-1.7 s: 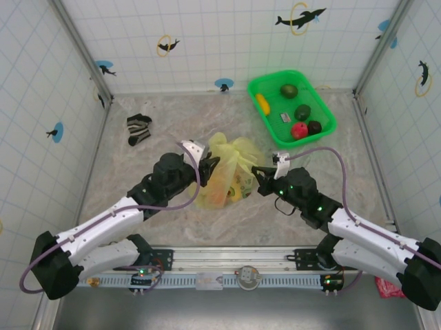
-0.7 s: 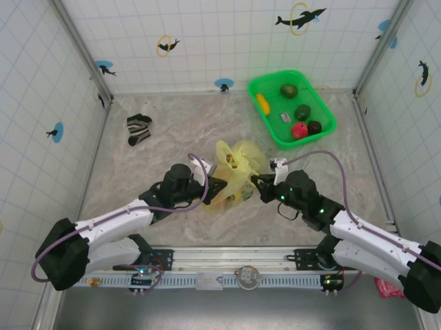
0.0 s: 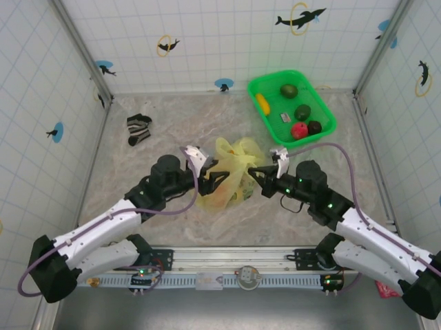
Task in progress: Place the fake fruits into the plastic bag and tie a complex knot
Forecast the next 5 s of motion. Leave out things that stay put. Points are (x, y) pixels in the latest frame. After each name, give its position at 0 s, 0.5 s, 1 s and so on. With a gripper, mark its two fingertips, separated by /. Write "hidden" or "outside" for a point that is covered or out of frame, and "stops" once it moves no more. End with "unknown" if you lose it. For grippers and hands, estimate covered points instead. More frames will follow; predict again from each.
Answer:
robot's left gripper: (218, 163)/(228, 173) (223, 150)/(234, 167) (233, 156)/(233, 156) (228, 156)/(228, 156) (231, 170)/(231, 176) (228, 177)/(228, 177) (228, 178)/(228, 178) (229, 178)/(229, 178) (220, 156)/(224, 172) (207, 135)/(221, 154) (221, 140)/(232, 157)
robot's right gripper: (249, 170)/(249, 170) (243, 159)/(243, 159) (250, 141)/(250, 141) (261, 134)/(277, 127) (228, 152)/(238, 140) (240, 151)/(244, 133) (239, 157)/(239, 141) (233, 156)/(233, 146) (236, 139)/(236, 139) (224, 135)/(224, 135) (218, 129)/(218, 129)

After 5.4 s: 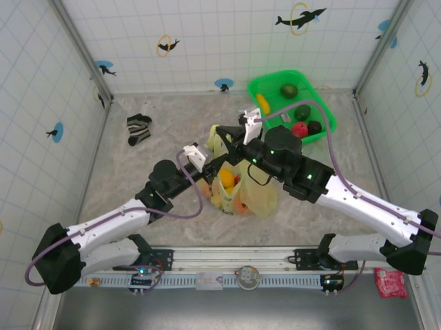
robot's left gripper: (222, 145)/(229, 153) (223, 150)/(225, 152) (224, 152)/(224, 152) (225, 153)/(226, 154) (224, 144)/(224, 145) (222, 149)/(222, 149) (219, 149)/(219, 149) stops
robot's right gripper: (218, 129)/(218, 129) (223, 126)/(223, 126) (242, 133)/(242, 133) (246, 130)/(246, 130) (245, 114)/(245, 114) (250, 128)/(265, 113) (244, 159)/(260, 135) (242, 151)/(254, 133) (244, 155)/(259, 138) (244, 147)/(255, 135) (239, 146)/(246, 137)

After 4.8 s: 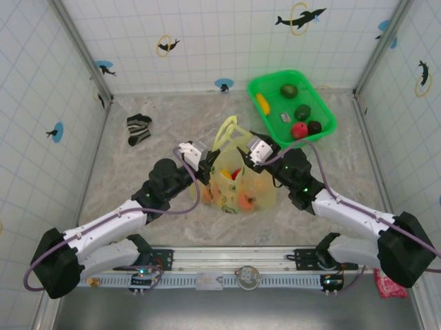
yellow plastic bag: (236, 173) (235, 176) (235, 179) (236, 181) (236, 181) (236, 181) (236, 182) (236, 182) (236, 182) (236, 178) (237, 171)
robot's left gripper: (219, 151)/(219, 151) (219, 152)/(220, 152) (232, 159)/(232, 159) (232, 159)/(234, 162) (232, 158)/(235, 164) (233, 162)/(233, 164) (231, 156)/(236, 166) (231, 154)/(235, 164) (235, 161)/(235, 162) (233, 153)/(233, 153) (232, 152)/(232, 152)
robot's right gripper: (238, 147)/(250, 132) (242, 143)/(242, 143) (239, 150)/(239, 149) (236, 157)/(236, 156) (235, 157)/(236, 157) (236, 159)/(236, 158) (237, 156)/(237, 156) (237, 157)/(237, 157) (238, 159)/(238, 159) (239, 157)/(244, 144) (245, 145)/(245, 144)

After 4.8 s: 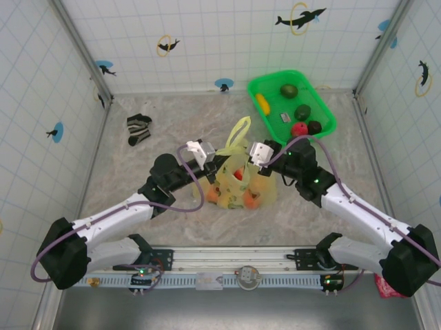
robot's left gripper: (233, 151)/(233, 151) (230, 151)/(230, 151) (235, 158)/(235, 158) (238, 157)/(238, 157) (238, 158)/(238, 158) (238, 159)/(238, 159) (238, 159)/(238, 159) (238, 158)/(238, 158) (238, 158)/(238, 158) (239, 161)/(239, 161) (239, 161)/(240, 162)
robot's right gripper: (244, 149)/(244, 148) (243, 142)/(243, 141) (251, 156)/(256, 145) (253, 123)/(257, 116) (235, 118)/(239, 115) (241, 143)/(244, 139) (246, 144)/(250, 139) (248, 161)/(249, 159) (241, 176)/(243, 172) (238, 166)/(238, 165) (238, 163)/(238, 162)

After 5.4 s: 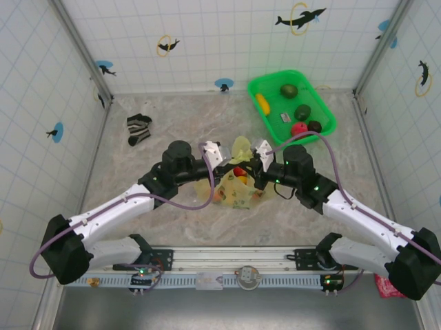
robot's right gripper: (238, 164)/(239, 164) (239, 163)/(239, 163) (237, 165)/(238, 164) (237, 165)/(237, 165) (244, 165)/(248, 159) (249, 162)/(249, 161) (239, 176)/(240, 176) (241, 167)/(241, 166) stops

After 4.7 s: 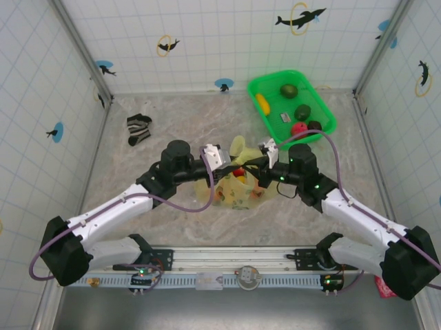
robot's left gripper: (237, 159)/(239, 167) (239, 159)/(241, 166) (239, 159)/(241, 164) (240, 158)/(240, 158) (238, 161)/(238, 161) (239, 165)/(239, 165) (238, 166)/(238, 166) (238, 169)/(238, 170) (238, 171)/(238, 171) (235, 167)/(236, 182) (234, 143)/(235, 153)
robot's right gripper: (242, 165)/(242, 164) (239, 167)/(239, 166) (236, 169)/(237, 169) (237, 169)/(242, 162) (250, 159)/(254, 150) (240, 170)/(240, 157) (238, 167)/(238, 158) (236, 167)/(235, 159) (234, 168)/(234, 168) (237, 162)/(237, 162) (238, 163)/(238, 162)

